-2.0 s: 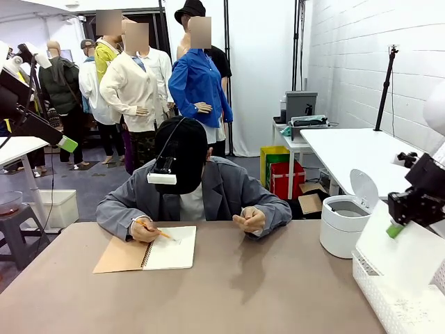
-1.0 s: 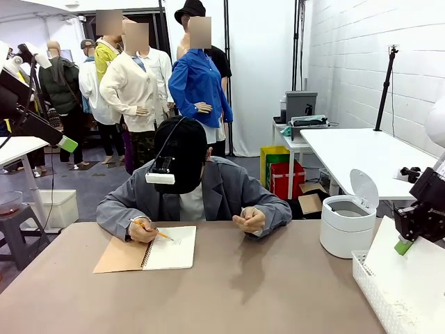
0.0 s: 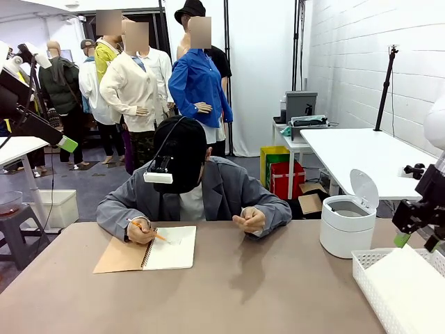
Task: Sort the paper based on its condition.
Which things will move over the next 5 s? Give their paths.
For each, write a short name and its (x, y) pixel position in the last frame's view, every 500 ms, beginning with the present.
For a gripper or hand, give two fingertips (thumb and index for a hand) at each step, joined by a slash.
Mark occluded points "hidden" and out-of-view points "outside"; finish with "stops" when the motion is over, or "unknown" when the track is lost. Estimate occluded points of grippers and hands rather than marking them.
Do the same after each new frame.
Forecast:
flat white paper sheet: (413, 292) (413, 302) (412, 306) stops
white notebook page with pencil marks: (171, 247) (171, 247) (171, 247) (171, 246) (171, 245) (171, 244) (172, 243) (177, 241) (188, 235) (194, 231) (197, 225)
orange pencil: (149, 231) (147, 231) (137, 234) (130, 238) (129, 241) (132, 242) (135, 243) (138, 243) (138, 243) (138, 244) (136, 255)
hand on the left: (148, 231)/(155, 235) (146, 231)/(154, 235) (139, 232)/(143, 239) (136, 235)/(136, 242) (137, 237)/(137, 244) (141, 238)/(141, 246) (145, 239)/(145, 248) (148, 240)/(148, 250) (148, 240)/(148, 250) (147, 242)/(145, 250) (140, 257)/(129, 264)
hand on the right: (245, 212)/(234, 218) (245, 213)/(233, 218) (221, 225)/(216, 237) (199, 235)/(198, 251) (190, 237)/(185, 255) (187, 238)/(186, 251) (186, 239)/(190, 247) (191, 237)/(193, 244) (205, 232)/(198, 243) (215, 231)/(203, 240) (216, 225)/(202, 234)
robot's right gripper: (426, 253)/(399, 247) outside/(407, 225) outside/(407, 224) outside/(407, 224) (410, 208)/(379, 213) (358, 179)/(337, 188) (308, 148)/(296, 158) (277, 131)/(265, 139) (258, 118)/(244, 124) (248, 118)/(233, 124) (244, 126)/(229, 133)

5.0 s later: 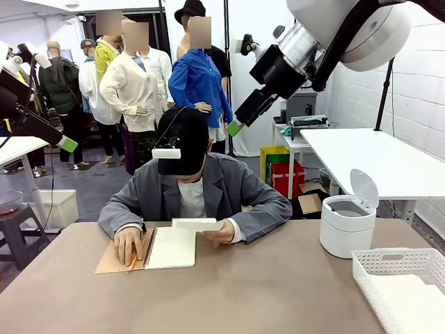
white notebook page with pencil marks: (197, 225) (181, 198) (163, 204) (188, 205) (205, 203) hidden hidden hidden (186, 200) hidden (273, 248)
hand on the left: (140, 257)/(129, 264) (165, 198)/(186, 217) (148, 203)/(169, 207) (178, 198)/(191, 208) (172, 191)/(196, 209) (179, 193)/(197, 208) (186, 194)/(199, 207) (189, 193)/(198, 202) (178, 199)/(191, 206) (177, 198)/(202, 208) (166, 198)/(188, 207)
hand on the right: (216, 225)/(202, 234) (192, 201)/(186, 206) (182, 186)/(179, 196) (182, 189)/(185, 196) (197, 192)/(200, 200) (196, 191)/(196, 199) (195, 189)/(191, 199) (203, 190)/(195, 203) (181, 191)/(188, 200) (210, 188)/(216, 196) (257, 231)/(263, 240)

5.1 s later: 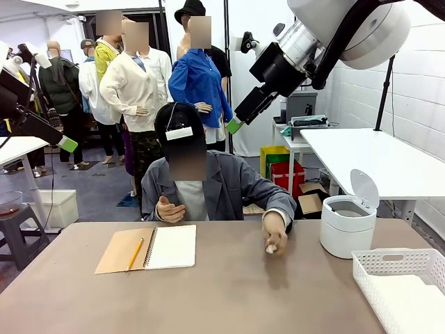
white notebook page with pencil marks: (273, 248) (277, 257) (289, 248) (294, 245) (291, 247) (284, 253) stops
orange pencil: (136, 255) (136, 255) (136, 255) (136, 255) (136, 255) (136, 255) (136, 255) (136, 255) (136, 255) (135, 238) (139, 229)
hand on the left: (163, 198)/(184, 207) (163, 202)/(181, 209) (162, 202)/(180, 209) (162, 202)/(180, 209) (162, 202)/(180, 209) (161, 202)/(180, 208) (151, 190)/(167, 199) (143, 212)/(141, 227) (141, 245)/(135, 255) (137, 236)/(141, 243) (141, 228)/(150, 235)
hand on the right: (268, 242)/(273, 250) (270, 249)/(284, 263) (222, 213)/(223, 223) (227, 209)/(234, 214) (267, 233)/(284, 237) (234, 220)/(243, 227) (205, 219)/(209, 228) (203, 224)/(203, 234) (196, 225)/(192, 233) (193, 226)/(188, 233) (187, 224)/(182, 231)
robot's right gripper: (244, 124)/(229, 131) (244, 124)/(229, 131) (244, 124)/(229, 131) (244, 124)/(229, 131) (244, 124)/(229, 131) (254, 134)/(237, 141) (254, 135)/(238, 141) (257, 139)/(240, 145) (280, 166)/(260, 171) (290, 191)/(267, 194) (289, 207)/(265, 211)

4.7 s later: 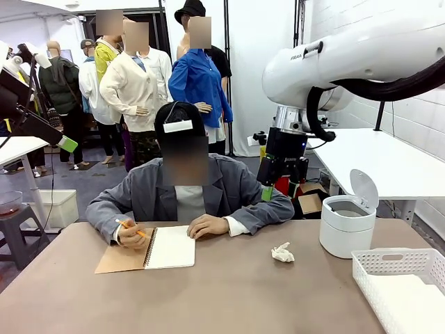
orange pencil: (135, 230) (142, 228) (149, 227) (159, 227) (167, 227) stops
hand on the left: (136, 228)/(144, 235) (145, 228)/(154, 235) (155, 228)/(164, 235) (164, 229)/(171, 237) (172, 230)/(177, 238) stops
hand on the right: (193, 226)/(188, 234) (183, 222)/(178, 230) (175, 219)/(169, 226) (173, 218)/(166, 223) stops
robot's right gripper: (289, 199)/(265, 202) (289, 206)/(265, 210) (288, 213)/(265, 219) (290, 221)/(271, 232) (290, 238)/(271, 248) (291, 248)/(272, 259) (290, 250)/(273, 262) (290, 251)/(273, 263) (288, 253)/(274, 264) (286, 255)/(275, 263) (283, 256)/(277, 261)

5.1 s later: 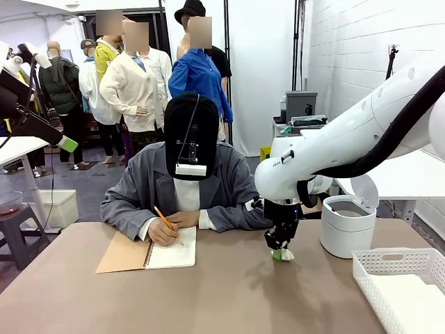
white notebook page with pencil marks: (282, 253) (278, 220) (273, 187) (269, 160) (272, 161) (291, 167) (318, 172) (336, 175) (340, 176) hidden hidden
hand on the left: (174, 228)/(179, 235) (174, 229)/(179, 236) (174, 229)/(179, 236) (174, 230)/(179, 237) (174, 231)/(179, 239) (170, 232)/(173, 240) stops
robot's right gripper: (283, 255)/(276, 259) (278, 236)/(272, 240) (271, 196)/(265, 198) (268, 163)/(261, 165) (267, 163)/(261, 164) (288, 171)/(281, 173) (318, 173)/(309, 176) (340, 177)/(331, 180) (344, 178)/(335, 181) (348, 176)/(333, 182) (354, 171)/(327, 182)

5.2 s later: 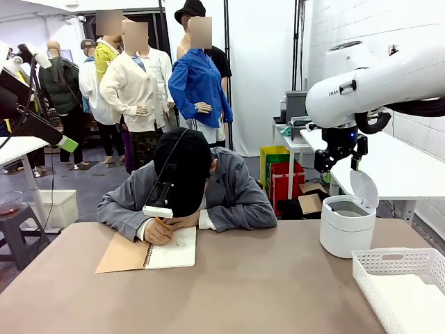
robot's right gripper: (354, 171)/(327, 182) (354, 171)/(327, 181) (352, 171)/(326, 181) (319, 163)/(297, 175) (274, 149)/(256, 162) (255, 150)/(239, 158) (252, 150)/(237, 158) (219, 147)/(201, 154) (214, 135)/(194, 140) (235, 137)/(219, 142) (235, 137)/(221, 142)

